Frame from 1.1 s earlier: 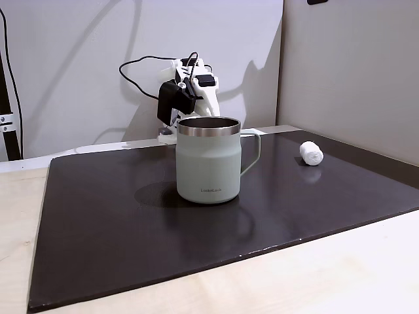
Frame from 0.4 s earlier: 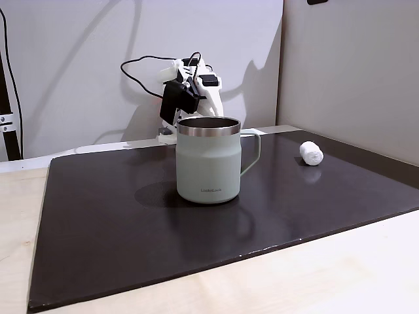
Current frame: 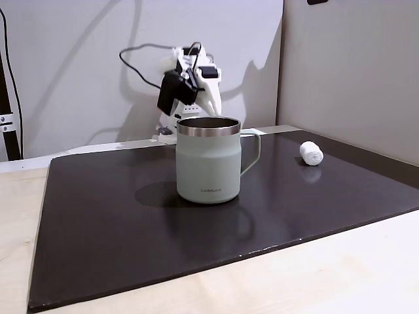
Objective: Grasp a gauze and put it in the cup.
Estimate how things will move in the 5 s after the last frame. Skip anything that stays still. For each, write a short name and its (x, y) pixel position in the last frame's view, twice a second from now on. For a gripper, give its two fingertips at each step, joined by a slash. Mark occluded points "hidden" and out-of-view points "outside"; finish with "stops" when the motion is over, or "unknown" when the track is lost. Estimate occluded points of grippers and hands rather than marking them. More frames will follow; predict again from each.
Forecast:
white gauze roll: (311, 153) (311, 153) (311, 153) (311, 153) (311, 153) (304, 153) (304, 143) (275, 97) (244, 61) (208, 69) (206, 93)
white robot gripper: (219, 114)/(215, 116) (252, 104)/(246, 107) (302, 111)/(278, 114) (319, 137)/(295, 136) (323, 151)/(297, 150) (313, 159)/(296, 159) (314, 148)/(296, 147) (287, 103)/(269, 103) (257, 68)/(239, 68) (219, 75)/(205, 78) (217, 101)/(205, 103)

